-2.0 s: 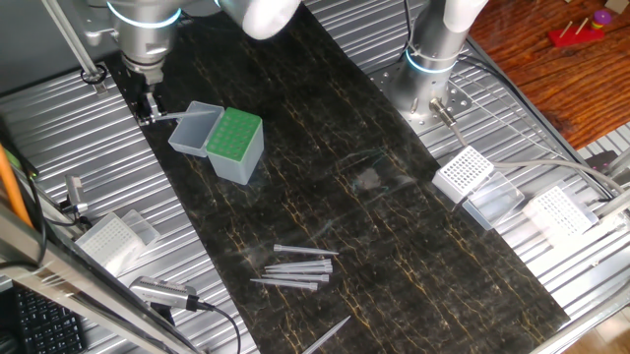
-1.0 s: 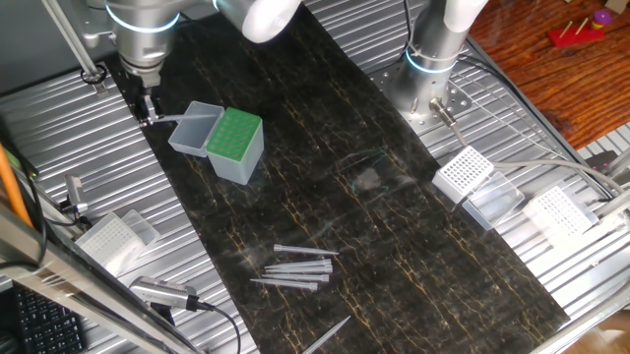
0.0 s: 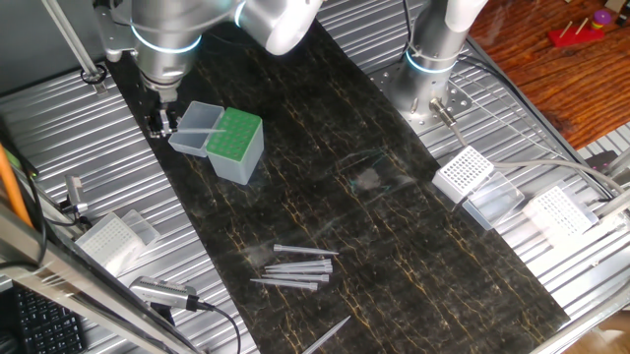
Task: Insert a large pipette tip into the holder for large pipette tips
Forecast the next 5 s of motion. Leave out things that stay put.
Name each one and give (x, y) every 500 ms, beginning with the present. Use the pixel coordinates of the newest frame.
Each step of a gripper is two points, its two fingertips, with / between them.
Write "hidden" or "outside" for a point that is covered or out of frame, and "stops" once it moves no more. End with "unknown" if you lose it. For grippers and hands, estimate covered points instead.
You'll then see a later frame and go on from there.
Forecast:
large translucent pipette tip: (193, 131) (200, 132) (202, 131) (203, 130) (204, 122) (200, 119) (199, 124) (199, 129) stops
gripper: (155, 134)/(154, 131) (159, 135)/(158, 132) (165, 133)/(164, 130) (168, 129)/(167, 126) (168, 122)/(167, 119) (165, 120)/(164, 116) (163, 124)/(162, 121) (162, 128)/(162, 125) (160, 131)/(159, 128) (161, 131)/(160, 128) (165, 129)/(164, 126)

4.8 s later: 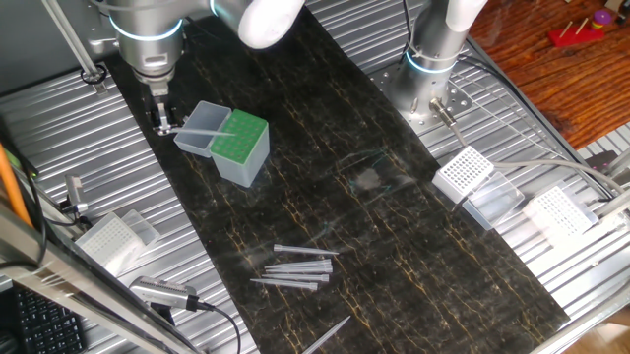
gripper: (163, 131)/(163, 128) (164, 130)/(164, 127) (168, 129)/(168, 126) (169, 131)/(167, 124) (171, 130)/(167, 115) (172, 124)/(166, 104) (173, 111)/(169, 100) (169, 100)/(169, 100) (159, 109)/(159, 109) (156, 124)/(156, 124) (156, 128)/(156, 128)

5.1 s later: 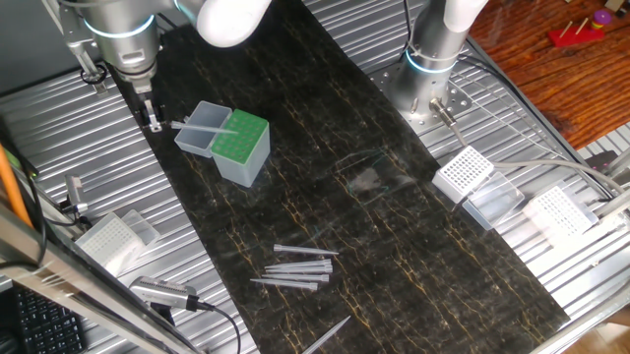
gripper: (157, 129)/(157, 129) (158, 133)/(158, 133) (166, 135)/(166, 135) (170, 134)/(170, 134) (177, 131)/(177, 131) (167, 117)/(167, 117) (159, 117)/(159, 117) (150, 124)/(150, 124) (150, 141)/(150, 141) (155, 152)/(155, 152) (161, 156)/(161, 156)

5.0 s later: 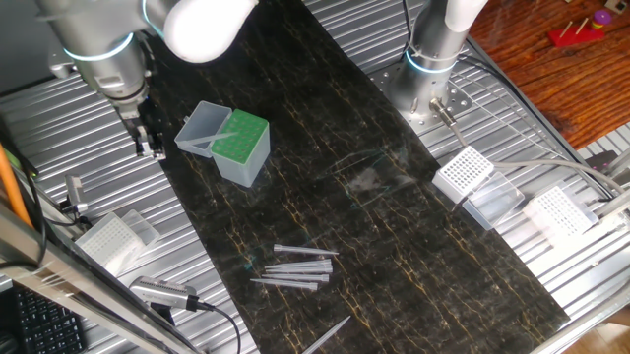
gripper: (161, 156)/(161, 156) (172, 154)/(172, 154) (182, 151)/(182, 151) (179, 145)/(179, 145) (161, 150)/(161, 150) (165, 165)/(165, 165) (169, 171)/(169, 171) (174, 173)/(174, 173) (173, 173)/(173, 173) (176, 169)/(176, 169) (185, 160)/(185, 160)

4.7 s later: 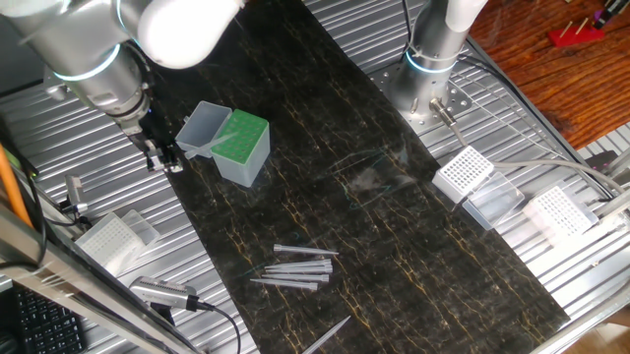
gripper: (178, 167)/(178, 167) (186, 159)/(186, 159) (188, 155)/(188, 155) (194, 131)/(194, 131) (184, 137)/(184, 137) (170, 150)/(170, 150) (171, 160)/(171, 160) (177, 163)/(177, 163) (182, 167)/(182, 167) (193, 165)/(193, 165) (200, 161)/(200, 161)

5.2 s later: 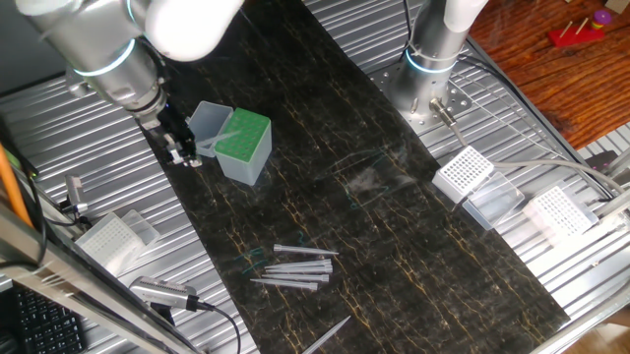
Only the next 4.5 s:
gripper: (195, 161)/(195, 161) (190, 154)/(190, 154) (183, 155)/(183, 155) (185, 141)/(185, 141) (172, 144)/(172, 144) (162, 159)/(162, 159) (172, 169)/(172, 169) (185, 160)/(185, 160) (189, 160)/(189, 160) (200, 155)/(200, 155)

